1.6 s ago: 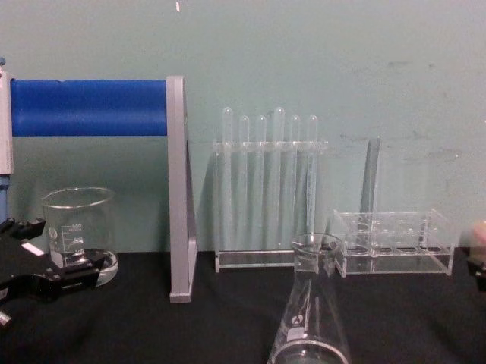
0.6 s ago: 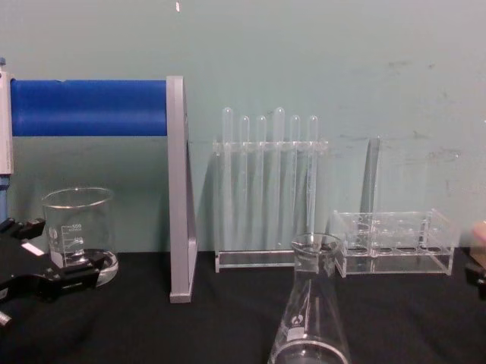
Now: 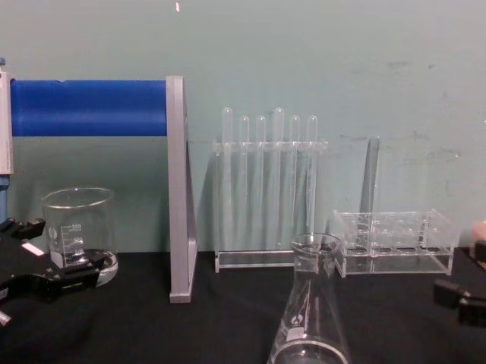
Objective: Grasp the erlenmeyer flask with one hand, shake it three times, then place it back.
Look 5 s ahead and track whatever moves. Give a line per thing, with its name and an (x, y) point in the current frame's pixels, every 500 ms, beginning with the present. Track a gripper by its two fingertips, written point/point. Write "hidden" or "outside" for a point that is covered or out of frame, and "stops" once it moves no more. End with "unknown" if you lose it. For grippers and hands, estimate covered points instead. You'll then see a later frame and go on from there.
glass erlenmeyer flask: (311, 322) (311, 322) (311, 322) (311, 322) (311, 322) (311, 322) (311, 322) (311, 322) (311, 322) (316, 315) (344, 266)
robot's right gripper: (439, 287)/(480, 248) (387, 300)/(419, 256) (337, 299)/(366, 256) (310, 294)/(339, 252) (296, 285)/(326, 246) (287, 289)/(317, 249) (288, 290)/(317, 249) (289, 287)/(316, 250) (295, 277)/(310, 257) (296, 276)/(309, 258) (324, 218)/(343, 206)

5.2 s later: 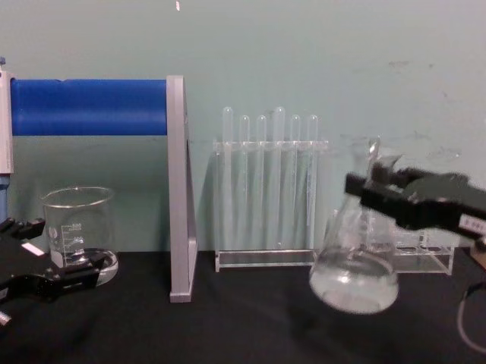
glass erlenmeyer flask: (361, 236) (412, 193) (427, 195) (333, 219) (283, 229) (337, 213) (428, 199) (426, 208) (337, 228) (316, 228) (410, 200)
robot's right gripper: (346, 185)/(368, 176) (409, 134)/(435, 129) (429, 136)/(456, 132) (335, 151)/(359, 143) (253, 171)/(276, 159) (318, 153)/(342, 144) (445, 140)/(472, 134) (439, 144)/(465, 138) (310, 167)/(334, 157) (281, 171)/(304, 159) (404, 143)/(429, 136)

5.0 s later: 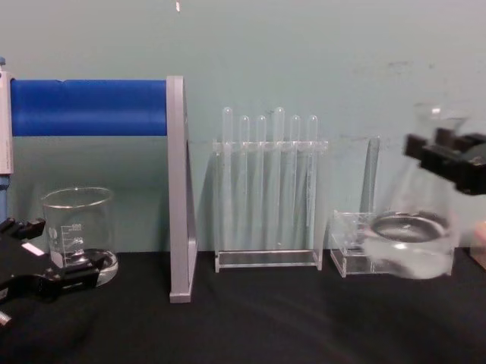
glass erlenmeyer flask: (420, 198) (456, 198) (392, 210) (317, 226) (360, 215) (434, 198) (456, 199) (422, 219) (379, 242) (336, 265) (331, 290)
robot's right gripper: (411, 142)/(436, 135) outside (391, 151)/(415, 143) (295, 166)/(318, 155) (339, 153)/(363, 144) (450, 138)/(476, 132) (475, 139)/outside (363, 159)/(386, 150) (329, 176)/(350, 165) (321, 202)/(341, 190) (319, 234)/(338, 221)

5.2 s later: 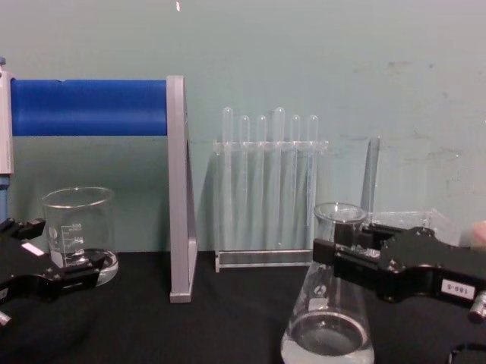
glass erlenmeyer flask: (331, 298) (326, 310) (324, 319) (325, 322) stops
robot's right gripper: (318, 243)/(336, 229) (312, 260)/(330, 245) (309, 271)/(327, 255) (310, 275)/(327, 260) (310, 275)/(327, 259) (303, 280)/(332, 253) (299, 285)/(338, 250) (302, 290)/(340, 255) (343, 307)/(382, 269) (421, 264)/(469, 235) (415, 241)/(469, 223)

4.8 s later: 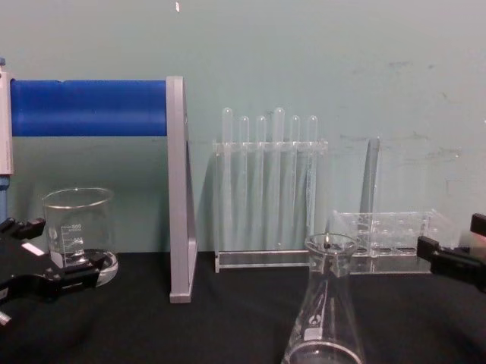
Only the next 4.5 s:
robot's right gripper: (423, 245)/(476, 221) (390, 257)/(442, 241) (380, 261)/(432, 246) stops

